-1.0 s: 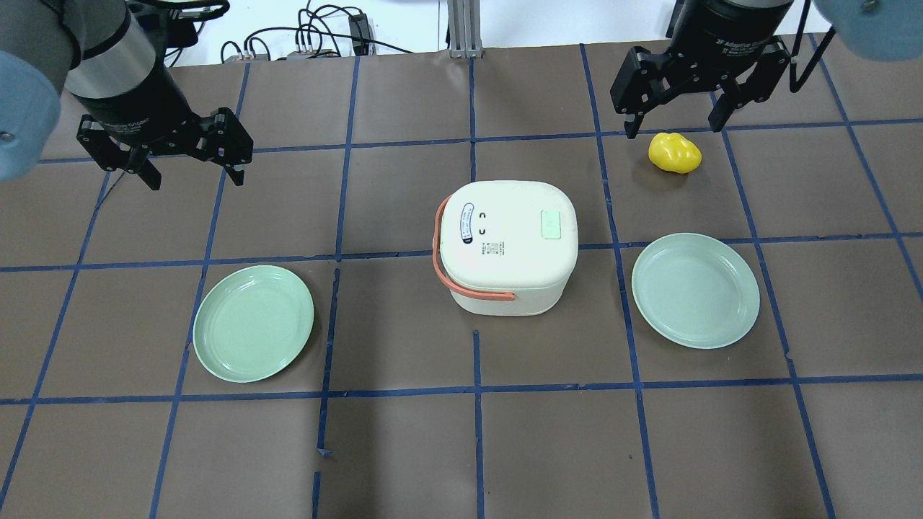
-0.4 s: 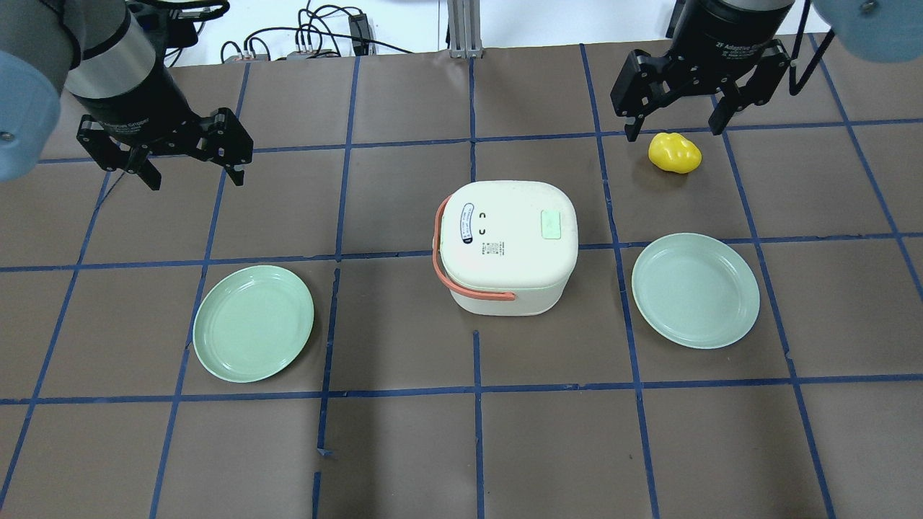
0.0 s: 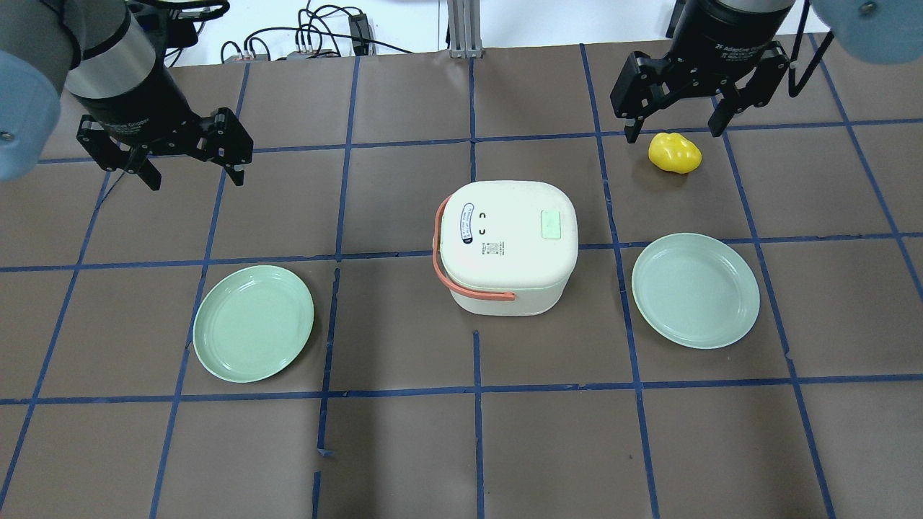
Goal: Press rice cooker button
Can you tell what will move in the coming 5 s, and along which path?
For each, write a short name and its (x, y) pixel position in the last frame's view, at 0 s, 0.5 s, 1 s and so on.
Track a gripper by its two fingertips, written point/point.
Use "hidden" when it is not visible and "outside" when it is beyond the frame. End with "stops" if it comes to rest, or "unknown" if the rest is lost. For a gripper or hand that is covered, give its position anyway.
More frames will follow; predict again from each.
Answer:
robot's right gripper: (631, 137)/(709, 132) (627, 140)/(701, 136) (633, 156)/(655, 156) (592, 179)/(592, 179) (567, 193)/(567, 193) (556, 201)/(556, 201) (554, 205)/(554, 205) (553, 210)/(554, 210) stops

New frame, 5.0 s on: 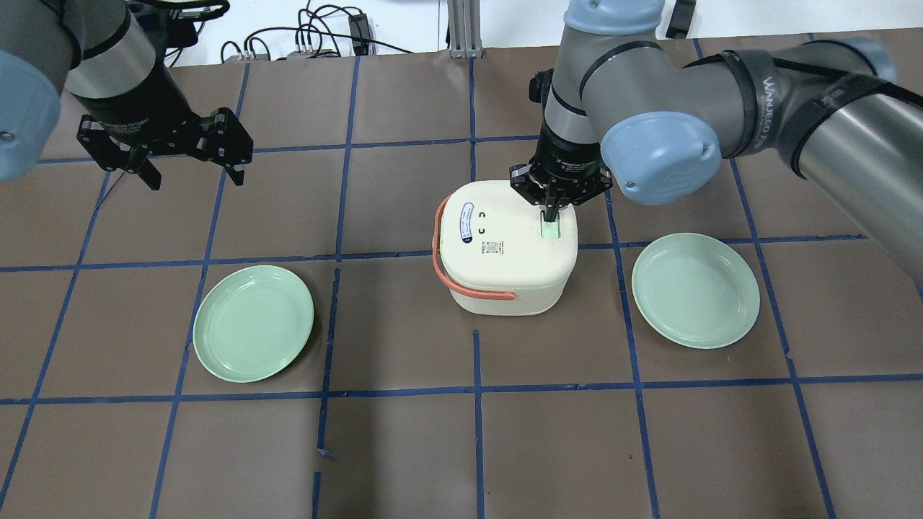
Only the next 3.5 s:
white rice cooker lid: (508, 234) (508, 231) (504, 216) (461, 200) (447, 196) stops
robot's right gripper: (551, 215)/(551, 215) (549, 209)/(550, 209) (542, 166)/(564, 166) (576, 126)/(610, 128) (631, 117)/(675, 115) (627, 135)/(696, 130) (631, 138)/(708, 134) (633, 138)/(709, 135)

